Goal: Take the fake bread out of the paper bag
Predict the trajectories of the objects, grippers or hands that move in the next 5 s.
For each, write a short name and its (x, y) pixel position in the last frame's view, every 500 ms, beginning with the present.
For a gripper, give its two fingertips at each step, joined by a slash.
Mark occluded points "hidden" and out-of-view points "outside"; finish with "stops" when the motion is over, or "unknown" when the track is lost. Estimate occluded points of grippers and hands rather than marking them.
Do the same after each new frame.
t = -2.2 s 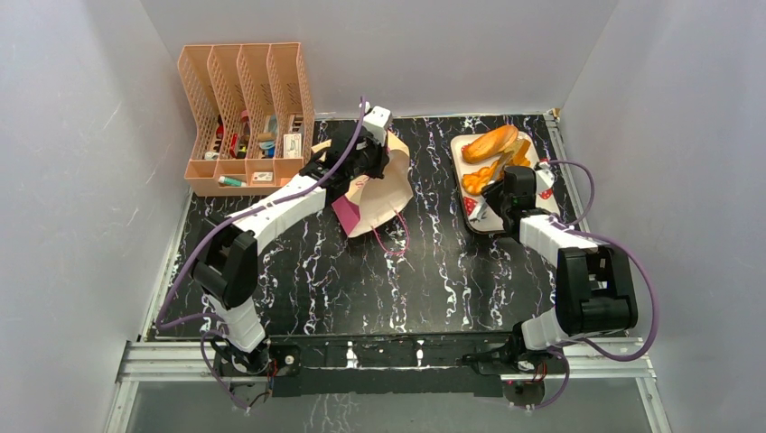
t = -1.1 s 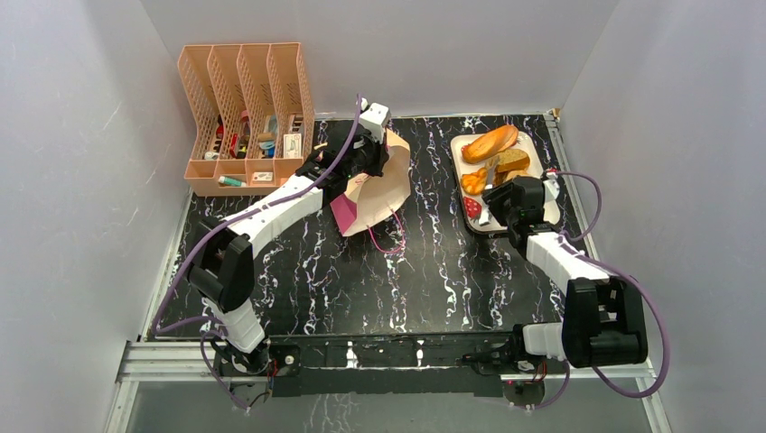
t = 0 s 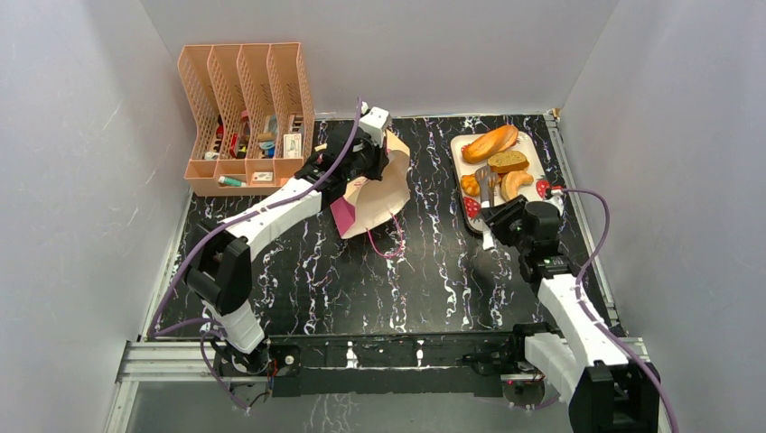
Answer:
white-handled metal tongs: (486, 208) (455, 223) (450, 234) (432, 238) (405, 236) (396, 221) (391, 214) stops
robot's left gripper: (387, 160)/(387, 160) (390, 160)/(390, 160) (394, 159)/(394, 159) (397, 159)/(397, 159) (400, 163)/(400, 163) stops
robot's right gripper: (481, 211)/(486, 216) (452, 229)/(457, 231) (448, 241)/(452, 242) (425, 246)/(430, 247) (402, 237)/(408, 239) (389, 221)/(396, 225) (382, 215)/(387, 221) (382, 217)/(387, 224) (380, 215)/(385, 223) (377, 216)/(380, 221) (383, 219)/(385, 223)

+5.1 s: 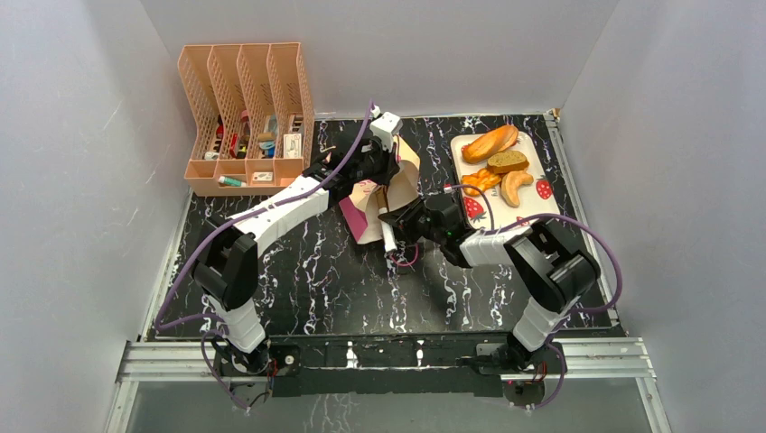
pink and tan paper bag: (375, 184) (375, 183) (376, 177) (370, 168) (366, 170) (369, 176) (369, 176) (370, 176) (372, 177) (375, 178) (379, 181)
white-handled metal tongs: (385, 215) (402, 225) (426, 239) (454, 239) (472, 235) (488, 232) (485, 233) (484, 234) (484, 240) (460, 240) (420, 235)
round golden bun: hidden hidden (402, 189) (439, 187) (473, 187) (491, 191) stops
robot's left gripper: (399, 169)/(399, 169) (398, 165)/(398, 165) (401, 155)/(401, 155) (394, 151)/(394, 151) (391, 164)/(391, 164) (392, 159)/(392, 159) (393, 160)/(393, 160) (394, 161)/(394, 161) (394, 159)/(394, 159) (396, 159)/(396, 159) (404, 162)/(404, 162)
robot's right gripper: (381, 218)/(383, 222) (398, 229)/(400, 233) (424, 249)/(426, 251) (451, 246)/(454, 249) (467, 241)/(471, 245) (484, 234)/(486, 238) (478, 235)/(483, 245) (479, 239)/(484, 248) (479, 248)/(484, 256) (473, 239)/(477, 246) (444, 232)/(448, 238)

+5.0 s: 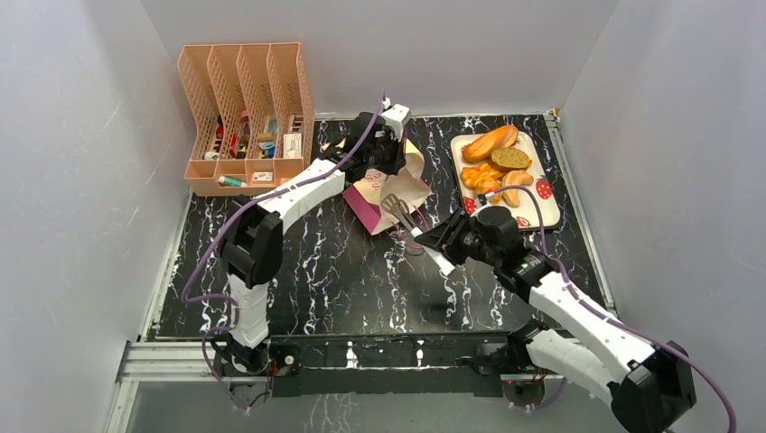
white-handled metal tongs: (418, 234) (407, 227) (399, 222) (393, 217) (387, 212) (383, 212) (379, 213) (385, 219) (384, 222) (381, 220) (377, 216)
robot's right gripper: (417, 239)/(422, 244) (407, 227)/(411, 232) (391, 218)/(394, 225) (387, 217)/(390, 226) (380, 210)/(383, 220) (374, 211)/(377, 218) (374, 212)/(376, 218) (393, 227)/(395, 232) (382, 228)/(385, 233) (373, 215)/(376, 224) (371, 211)/(375, 221)

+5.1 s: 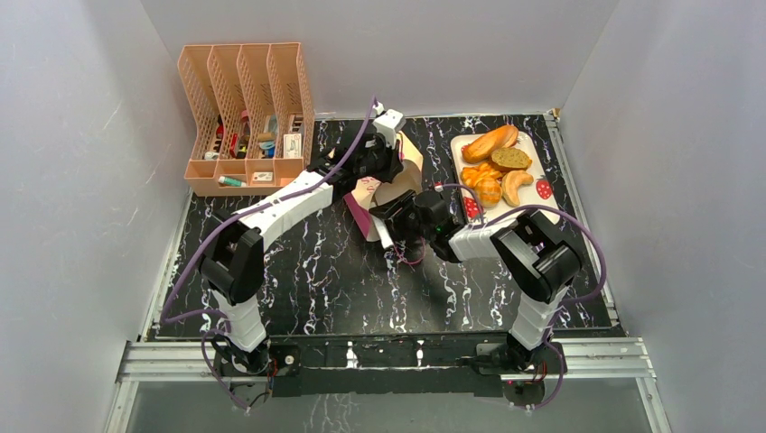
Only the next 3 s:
white-handled metal tongs: (376, 215) (376, 210) (375, 203) (380, 205) (389, 209) (394, 212) (389, 207)
robot's right gripper: (370, 211)/(375, 221) (371, 206)/(376, 216) (371, 199)/(375, 207) (375, 201)/(378, 208) (391, 211)/(393, 217) (389, 212)/(391, 218) (379, 202)/(383, 211)

